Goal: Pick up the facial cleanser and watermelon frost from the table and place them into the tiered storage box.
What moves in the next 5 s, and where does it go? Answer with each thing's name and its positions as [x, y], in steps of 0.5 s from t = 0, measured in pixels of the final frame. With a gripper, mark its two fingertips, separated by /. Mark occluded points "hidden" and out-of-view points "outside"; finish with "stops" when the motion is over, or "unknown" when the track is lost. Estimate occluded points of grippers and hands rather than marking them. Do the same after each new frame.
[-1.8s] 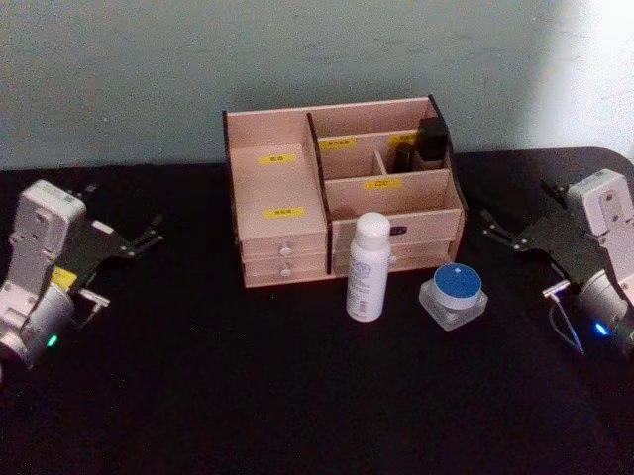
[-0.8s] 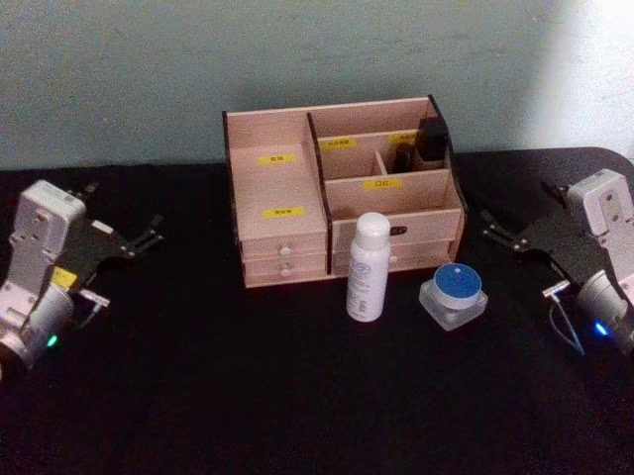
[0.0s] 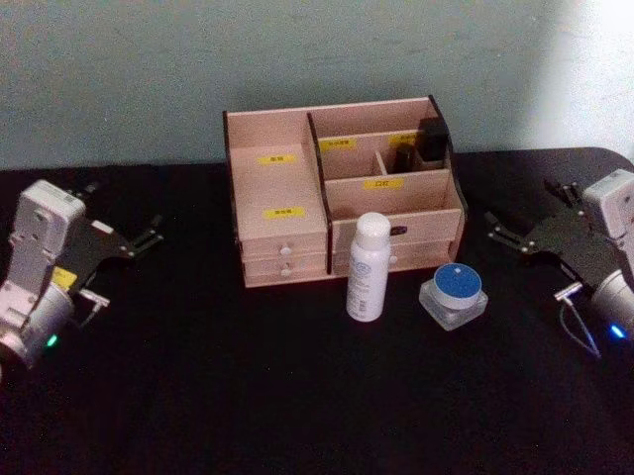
robot's right gripper: [492, 215]/[549, 180] [476, 245]/[527, 203] [422, 272]/[465, 226] [384, 294]/[422, 248] [368, 288]/[406, 244] [359, 282]/[396, 240] [351, 279]/[388, 238] [347, 276]/[385, 236] [348, 276]/[385, 236] [354, 267]/[377, 243] [354, 267]/[377, 243]

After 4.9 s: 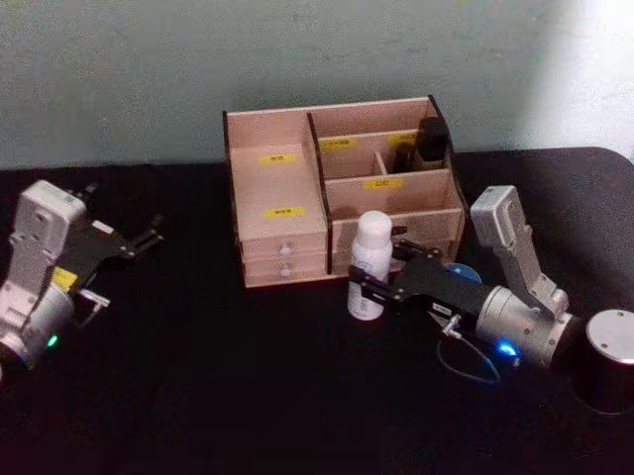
white bottle: [371, 265] [375, 253] [377, 207] [375, 144] [375, 115] [372, 111] [367, 119] [364, 127] [363, 135] [363, 143] [364, 145]
robot's right gripper: [354, 267]/[377, 243] [359, 265]/[381, 239] [358, 206]/[382, 182] [359, 140]/[387, 119] [358, 112]/[386, 94] [356, 108]/[384, 91] [350, 115]/[378, 99] [348, 127]/[375, 111] [349, 138]/[375, 123] [349, 143]/[375, 128] [349, 143]/[375, 128]

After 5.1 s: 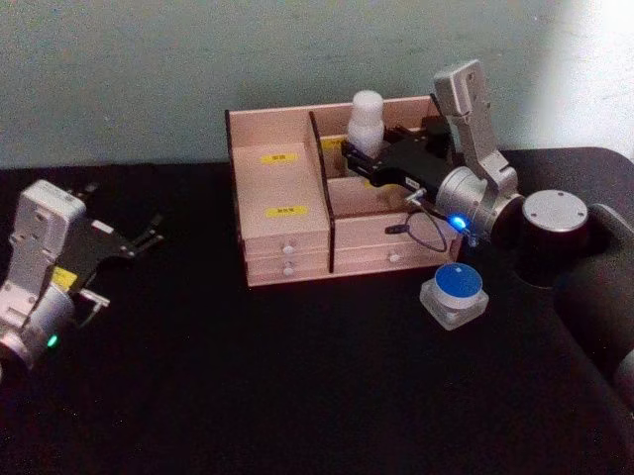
robot's right gripper: [348, 144]/[376, 127] [340, 150]/[385, 124] [343, 146]/[388, 118] [369, 145]/[414, 114] [406, 180]/[450, 145] [437, 231]/[481, 196] [444, 283]/[485, 249] [437, 288]/[478, 257] [434, 293]/[475, 262] stops

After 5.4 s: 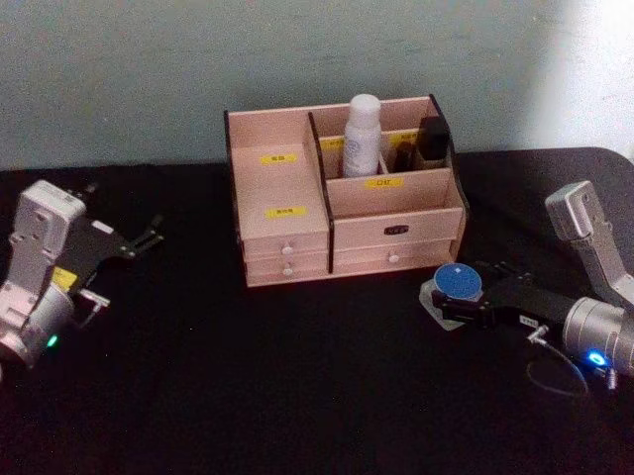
clear jar with blue lid: [454, 297] [454, 297] [455, 295] [451, 293] [446, 291] [425, 280] [387, 262] [351, 237] [319, 211] [299, 197] [288, 193]
robot's right gripper: [437, 295]/[478, 265] [438, 294]/[477, 266] [441, 290]/[471, 268] [441, 290]/[471, 268] [439, 287]/[468, 263] [414, 278]/[440, 250] [375, 263]/[398, 230] [336, 241]/[360, 206] [304, 208]/[329, 174] [286, 195]/[311, 164] [275, 191]/[301, 162]

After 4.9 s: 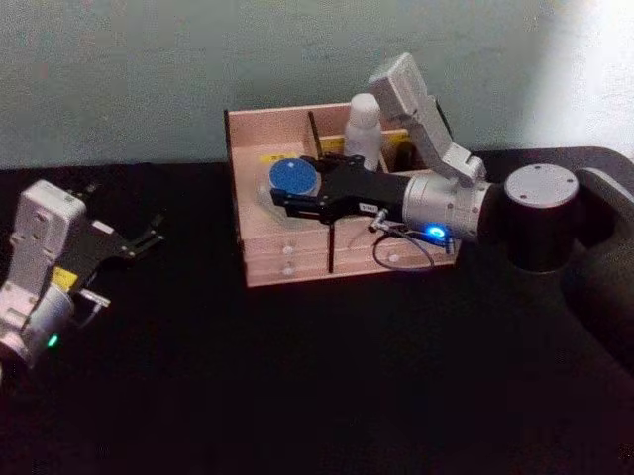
robot's right gripper: [277, 191]/[302, 161] [269, 190]/[295, 163] [269, 186]/[296, 161] [269, 186]/[296, 161] [270, 188]/[297, 162] [266, 192]/[302, 158] [269, 183]/[306, 147] [322, 192]/[357, 151] [454, 193]/[500, 160] [536, 180]/[599, 165] [526, 197]/[588, 184]

